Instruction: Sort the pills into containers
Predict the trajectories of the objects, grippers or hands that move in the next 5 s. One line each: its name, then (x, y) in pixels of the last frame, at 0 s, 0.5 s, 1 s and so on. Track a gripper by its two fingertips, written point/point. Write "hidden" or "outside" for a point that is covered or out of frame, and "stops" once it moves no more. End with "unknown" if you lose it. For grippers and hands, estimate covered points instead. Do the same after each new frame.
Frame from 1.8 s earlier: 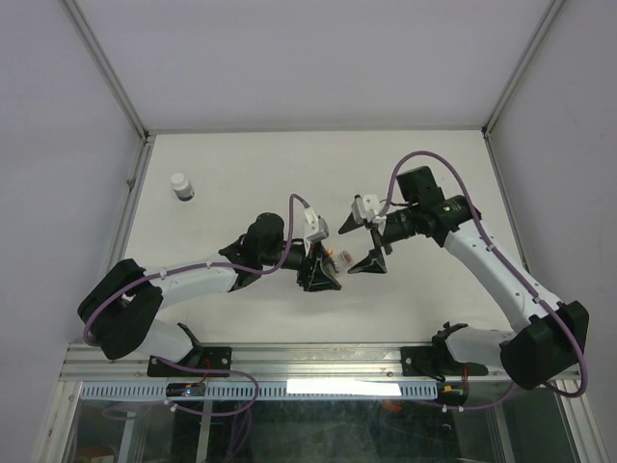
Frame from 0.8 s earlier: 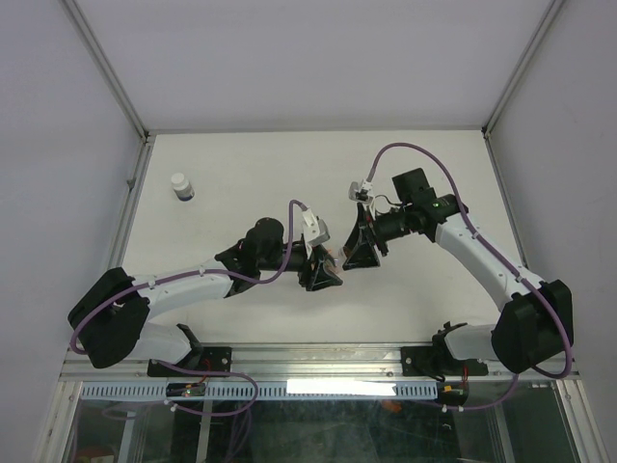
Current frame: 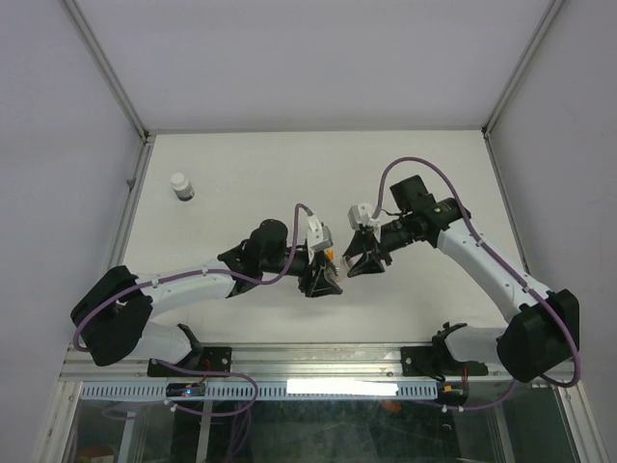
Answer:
robot's right gripper: (347, 273)/(343, 260) (357, 279)/(348, 243) (352, 273)/(350, 249) (345, 268)/(345, 259) (348, 276)/(344, 262) (354, 283)/(344, 249) (351, 277)/(350, 252) (347, 266)/(348, 260) (351, 273)/(346, 260) (354, 275)/(347, 240) (348, 274)/(349, 254)

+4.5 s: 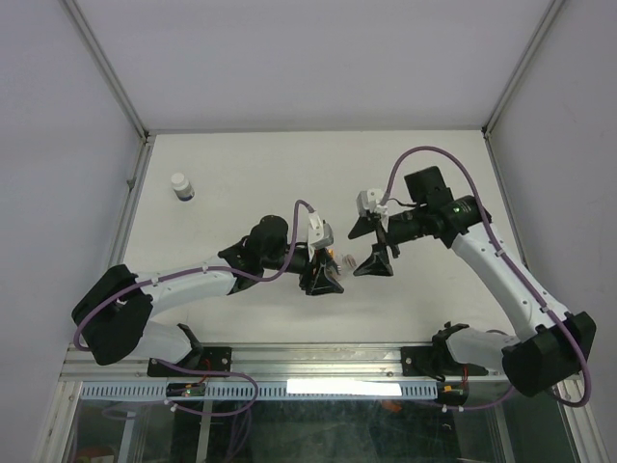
bottle cap with orange label: (348, 261) (345, 258) (346, 258) (347, 258) (347, 259) (347, 259) (346, 261) (348, 261) (352, 260) (367, 259) (383, 259)
robot's right gripper: (354, 273)/(348, 239) (347, 274)/(348, 255) (343, 269)/(344, 257) (346, 270)/(344, 258) (350, 277)/(340, 249) (350, 276)/(348, 247) (346, 271)/(346, 256) (347, 268)/(346, 259) (352, 269)/(346, 256) (361, 263)/(354, 250) (373, 255)/(377, 245)

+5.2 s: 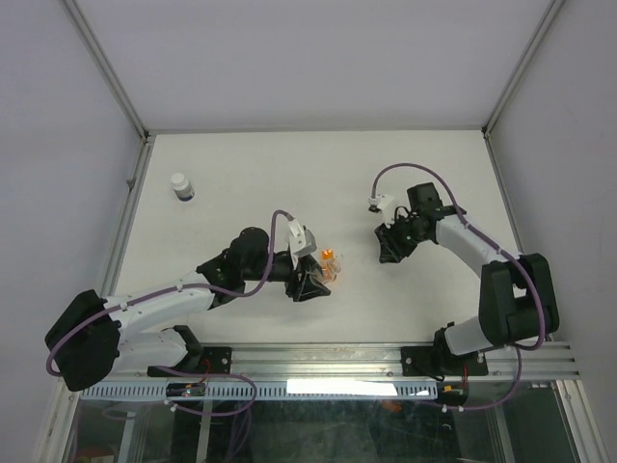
clear pill bottle: (325, 270) (318, 262) (298, 235) (301, 248) (305, 261) (308, 267) (311, 266) (312, 264) stops
robot's left gripper: (327, 275)/(331, 291) (325, 262)/(327, 280) (306, 234)/(312, 254) (304, 272)/(311, 288) (307, 281)/(311, 297) (306, 280)/(310, 295) (307, 279)/(310, 294) stops
robot's right gripper: (381, 259)/(387, 251) (382, 261)/(399, 247) (383, 249)/(400, 234) stops

